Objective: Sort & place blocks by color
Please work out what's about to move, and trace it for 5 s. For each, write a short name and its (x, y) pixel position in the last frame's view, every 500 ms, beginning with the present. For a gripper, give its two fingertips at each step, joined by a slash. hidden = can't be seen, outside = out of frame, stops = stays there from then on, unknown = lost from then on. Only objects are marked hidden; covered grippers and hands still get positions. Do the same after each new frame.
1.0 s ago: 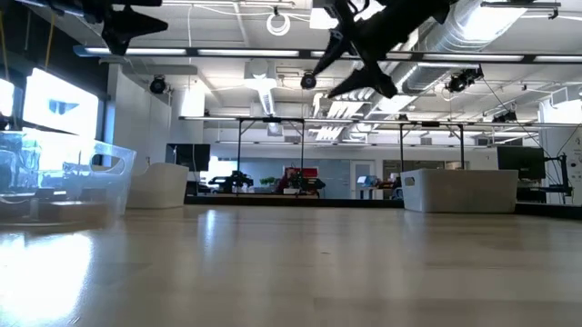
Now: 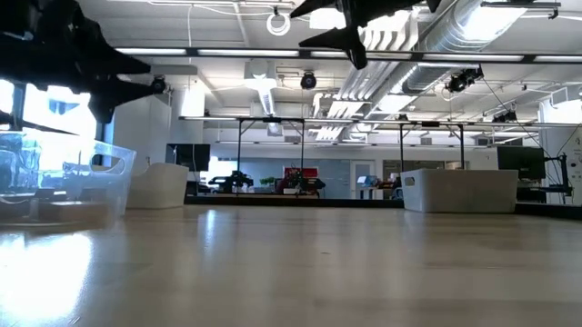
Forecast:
robot's left gripper: (157, 85)/(152, 66) (159, 94)/(153, 78) stops
robot's right gripper: (289, 20)/(297, 46) outside/(349, 7) (395, 28)/(397, 50) (430, 51)/(428, 73) (449, 54)/(442, 77) (451, 79)/(444, 102) stops

